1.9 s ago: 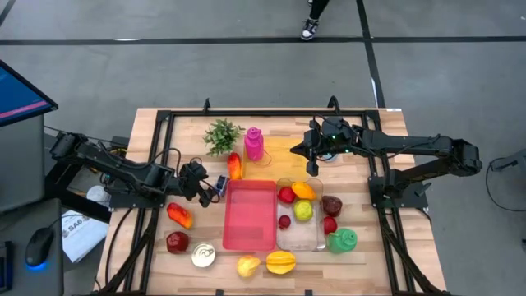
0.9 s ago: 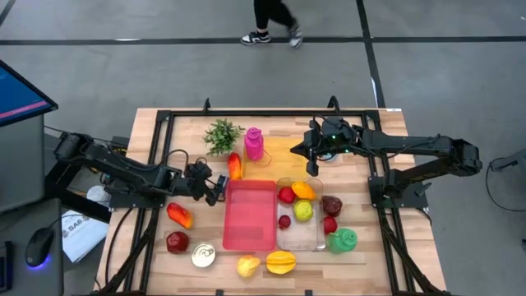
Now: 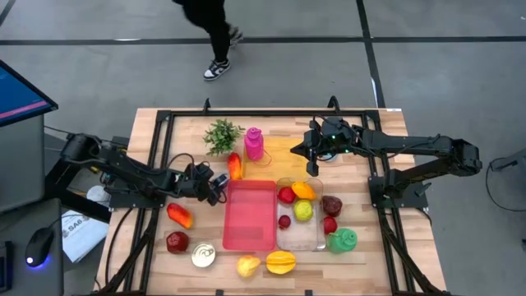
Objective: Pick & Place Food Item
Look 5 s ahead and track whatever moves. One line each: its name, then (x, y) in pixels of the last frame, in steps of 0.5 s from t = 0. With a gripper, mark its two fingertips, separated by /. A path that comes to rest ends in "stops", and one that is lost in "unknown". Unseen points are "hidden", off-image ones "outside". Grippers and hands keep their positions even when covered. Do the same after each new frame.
blue tin can: (219, 183) (219, 181) (219, 180) (218, 179) (218, 178) (223, 179) (241, 183) (250, 194) (257, 202) stops
robot's left gripper: (211, 174)/(223, 187) (213, 176)/(224, 188) (216, 179)/(222, 186) (217, 178)/(220, 182) (223, 173)/(225, 179) (228, 175)/(229, 181) (246, 179)/(246, 187) (263, 196)/(262, 203) (263, 201)/(262, 207) stops

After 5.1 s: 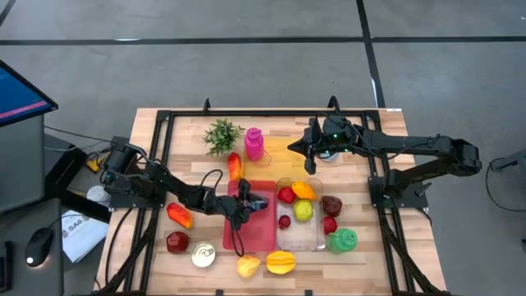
robot's left gripper: (261, 201)/(259, 208) (262, 204)/(259, 214) (259, 202)/(253, 216) (255, 183)/(255, 202) (238, 155)/(242, 169) (220, 158)/(224, 167) (207, 174)/(210, 185) (205, 183)/(206, 192) (206, 180)/(208, 193) (221, 182)/(219, 200) (211, 191)/(207, 208)
robot's right gripper: (288, 148)/(288, 147) (288, 148)/(288, 148) (290, 151)/(290, 150) (291, 151)/(291, 151) (294, 155)/(294, 154) stops

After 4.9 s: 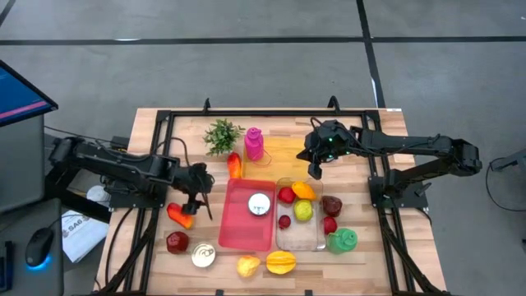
red-orange mango: (179, 215) (179, 215) (179, 215) (178, 216) (176, 217) (175, 216) (186, 207) (210, 189) (238, 170) (266, 150) (271, 149)
robot's left gripper: (211, 189)/(207, 205) (214, 192)/(211, 209) (186, 205)/(184, 222) (184, 206)/(180, 221) (184, 207)/(180, 224) (183, 209)/(179, 223) (194, 203)/(192, 216) (214, 178)/(215, 190) (241, 146)/(244, 161) (269, 137)/(271, 151) (272, 134)/(274, 149)
robot's right gripper: (297, 157)/(297, 157) (297, 157)/(297, 157) (296, 156)/(296, 156) (296, 157)/(296, 156) (296, 157)/(296, 156) (296, 157)/(296, 156) (296, 157)/(296, 156) (297, 156)/(297, 156) (300, 152)/(300, 152) (307, 147)/(307, 147) (291, 148)/(291, 147)

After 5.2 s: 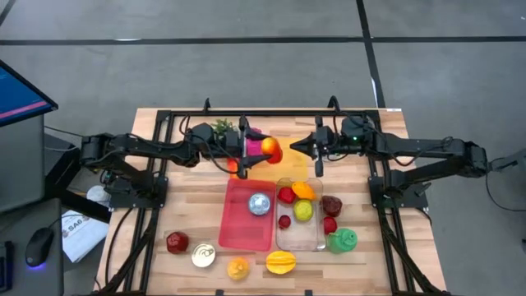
red-orange mango: (271, 150) (279, 183) (285, 198) (285, 211) (285, 218) stops
small dark red fruit: (284, 222) (284, 222) (284, 222) (285, 227) (288, 239) stops
robot's left gripper: (272, 139)/(272, 154) (283, 172)/(280, 187) (288, 190)/(285, 204) (289, 187)/(285, 207) (271, 172)/(268, 189) (261, 164)/(259, 176) (237, 172)/(237, 177) (229, 184)/(228, 188) (236, 179)/(237, 182) (239, 192)/(239, 194) (239, 191)/(239, 194)
robot's right gripper: (290, 148)/(290, 147) (294, 147)/(294, 146) (294, 147)/(294, 146) (294, 147)/(294, 147) (295, 151)/(296, 150) (297, 153)/(297, 153) (300, 157)/(300, 157) (302, 159)/(302, 159) (306, 165)/(306, 165) (309, 175)/(309, 175) (326, 196)/(326, 196)

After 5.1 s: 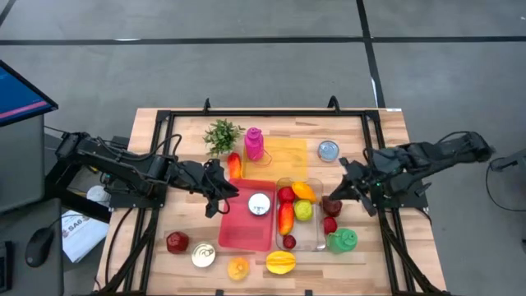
green bottle: (342, 241) (342, 241) (342, 241) (342, 241) (342, 241) (342, 241) (341, 241) (341, 242) (334, 234) (313, 192) (293, 159)
robot's right gripper: (330, 198)/(330, 198) (347, 218)/(347, 218) (361, 236)/(361, 236) (360, 243)/(351, 229) (355, 246)/(347, 233) (354, 244)/(349, 235) (354, 242)/(350, 236) (352, 240)/(351, 238) (355, 236)/(354, 234) (328, 182)/(328, 179) (299, 145)/(300, 143)

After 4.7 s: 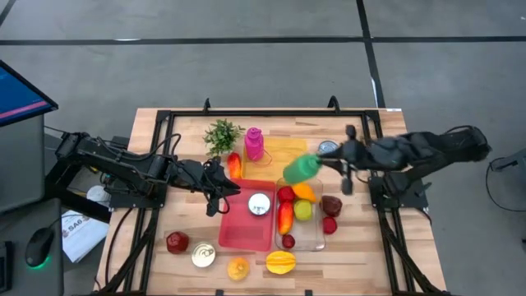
green bottle: (302, 169) (287, 153) (279, 146) stops
robot's right gripper: (319, 161)/(319, 159) (291, 138)/(292, 136) (280, 133)/(280, 131) (277, 132)/(278, 129) (276, 131)/(279, 119) (284, 132)/(285, 125) (307, 140)/(307, 139) (313, 153)/(313, 152) (314, 169)/(314, 169) (320, 149)/(320, 149) (325, 139)/(325, 139)

